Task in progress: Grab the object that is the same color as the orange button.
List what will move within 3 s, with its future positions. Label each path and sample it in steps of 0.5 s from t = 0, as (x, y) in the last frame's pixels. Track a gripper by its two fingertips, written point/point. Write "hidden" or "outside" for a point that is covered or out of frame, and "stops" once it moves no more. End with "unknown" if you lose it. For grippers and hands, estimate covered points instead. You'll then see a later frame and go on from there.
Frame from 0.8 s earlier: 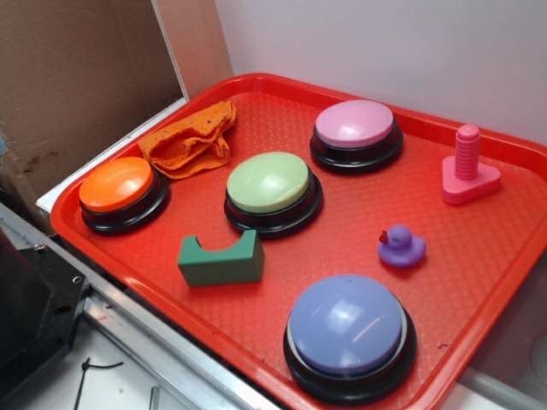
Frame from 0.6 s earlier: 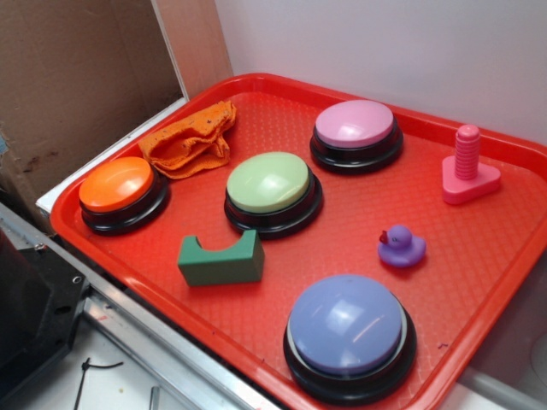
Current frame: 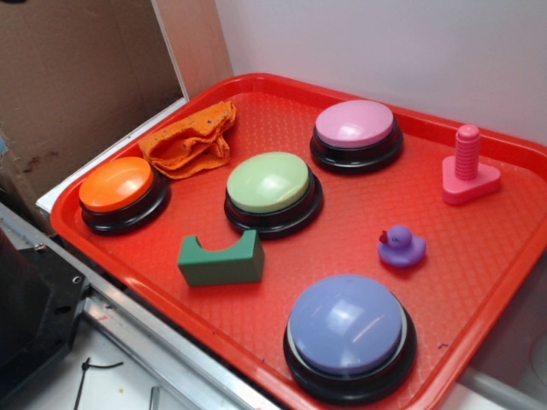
orange button with black base: (124, 195) (124, 195) (124, 195) (124, 195) (115, 197) stops
robot's right gripper: outside (104, 2)/(149, 22) (154, 61)/(176, 93) (157, 120)/(174, 154) (147, 153)/(163, 180) (149, 159)/(158, 175) (149, 103)/(160, 112)

